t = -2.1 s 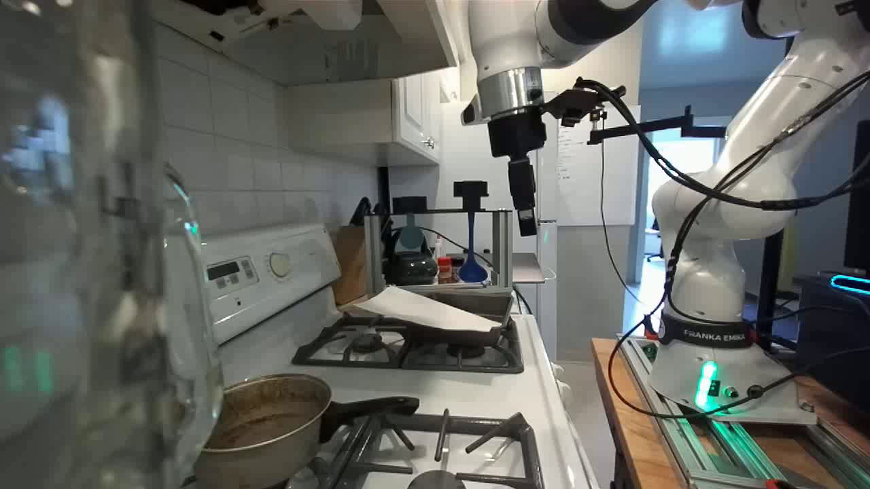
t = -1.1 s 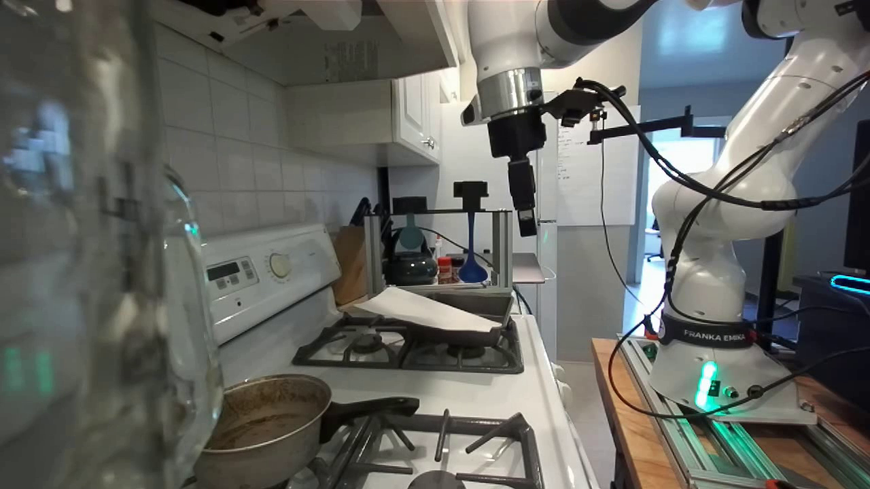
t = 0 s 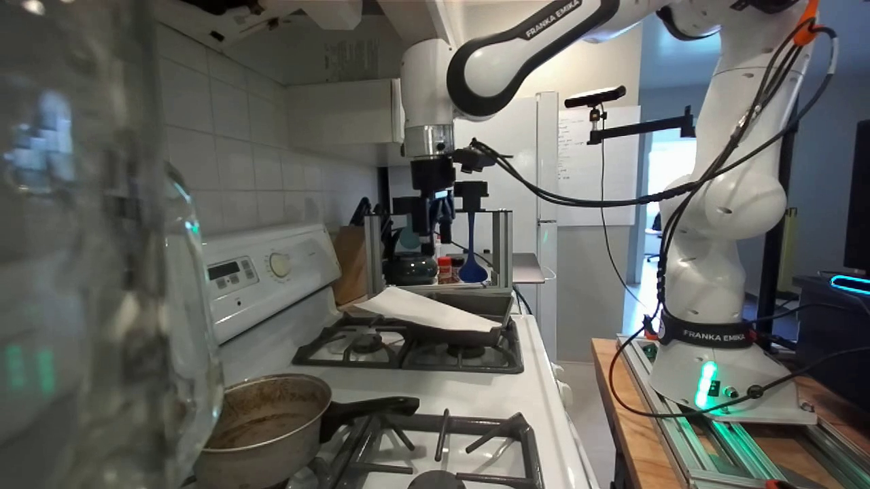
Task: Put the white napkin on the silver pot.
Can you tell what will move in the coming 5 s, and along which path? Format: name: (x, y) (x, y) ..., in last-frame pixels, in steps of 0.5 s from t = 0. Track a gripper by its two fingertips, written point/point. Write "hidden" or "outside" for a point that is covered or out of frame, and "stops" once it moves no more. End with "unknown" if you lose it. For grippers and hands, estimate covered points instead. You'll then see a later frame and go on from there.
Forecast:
white napkin: (423, 310) (423, 310) (423, 310) (423, 310) (423, 310) (423, 310) (426, 310) (423, 310) (397, 310) (367, 315) (321, 343)
gripper: (446, 243)/(429, 255) (414, 264)/(397, 283) (404, 277)/(388, 301) (405, 277)/(389, 300) (406, 287)/(388, 312) (391, 304)/(377, 324) (380, 314)/(376, 319) (377, 313)/(377, 313) (359, 297)/(359, 297) (329, 294)/(329, 295) (289, 324)/(289, 325)

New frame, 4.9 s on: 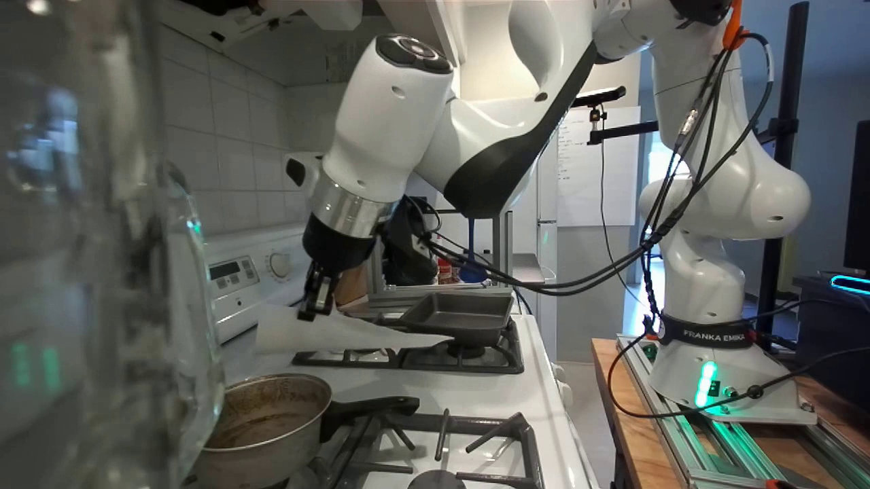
white napkin: (336, 333) (282, 371) (271, 383) (266, 393) (262, 403) (259, 406) (264, 399) stops
gripper: (303, 315)/(303, 315) (257, 351)/(256, 352) (226, 387)/(226, 387) (212, 437)/(212, 438) (182, 446)/(182, 447) (185, 465)/(183, 477) (263, 387)/(252, 439) (339, 285)/(320, 338) (351, 277)/(327, 307) (379, 278)/(359, 300) (414, 268)/(391, 282)

